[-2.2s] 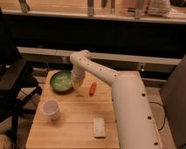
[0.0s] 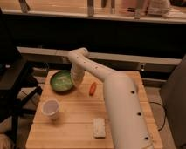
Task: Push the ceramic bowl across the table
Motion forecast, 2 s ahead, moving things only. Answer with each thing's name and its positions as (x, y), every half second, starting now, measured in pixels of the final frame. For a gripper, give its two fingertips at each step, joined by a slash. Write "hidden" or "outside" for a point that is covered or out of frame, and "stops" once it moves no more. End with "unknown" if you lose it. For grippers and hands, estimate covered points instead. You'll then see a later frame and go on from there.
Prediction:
green ceramic bowl: (62, 81) (61, 81) (59, 80) (57, 79) (56, 78)
robot's right gripper: (79, 87)/(77, 87) (80, 86)/(78, 87) (76, 86)/(74, 87) (73, 85)/(71, 86) (71, 83)/(70, 84)

